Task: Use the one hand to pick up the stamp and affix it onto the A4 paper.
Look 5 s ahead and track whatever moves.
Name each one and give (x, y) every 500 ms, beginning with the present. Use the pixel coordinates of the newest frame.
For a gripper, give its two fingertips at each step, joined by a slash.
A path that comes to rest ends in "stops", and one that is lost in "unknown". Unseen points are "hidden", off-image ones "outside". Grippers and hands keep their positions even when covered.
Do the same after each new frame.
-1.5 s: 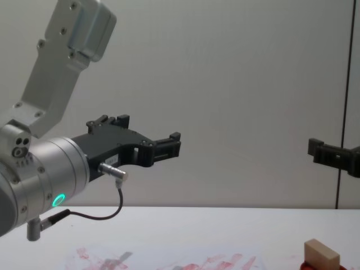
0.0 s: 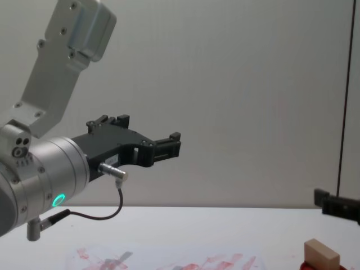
wooden stamp block: (322, 256) (322, 256) (322, 256) (322, 256) (307, 244) (292, 232) (264, 243) (235, 255) (227, 264) (224, 269) (236, 254)
robot's right gripper: (315, 196)/outside (306, 227)/(349, 210) (297, 249)/(339, 231) (299, 255)/(326, 244) (308, 250)/(317, 246) (282, 225)/(291, 221) (240, 225)/(249, 221) (220, 248)/(229, 243) (214, 264)/(223, 259) outside/(221, 265) (215, 249)/(224, 244)

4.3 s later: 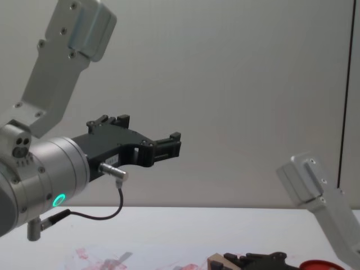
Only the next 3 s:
wooden stamp block: (224, 269) (223, 269) (255, 231) (292, 214) (314, 229) (316, 243) (317, 255)
robot's right gripper: (212, 269)/(222, 264) (211, 268)/(220, 263) (237, 219)/(246, 215) (282, 207)/(291, 203) (302, 221)/(311, 218) (307, 239)/(316, 235) (302, 249)/(319, 241)

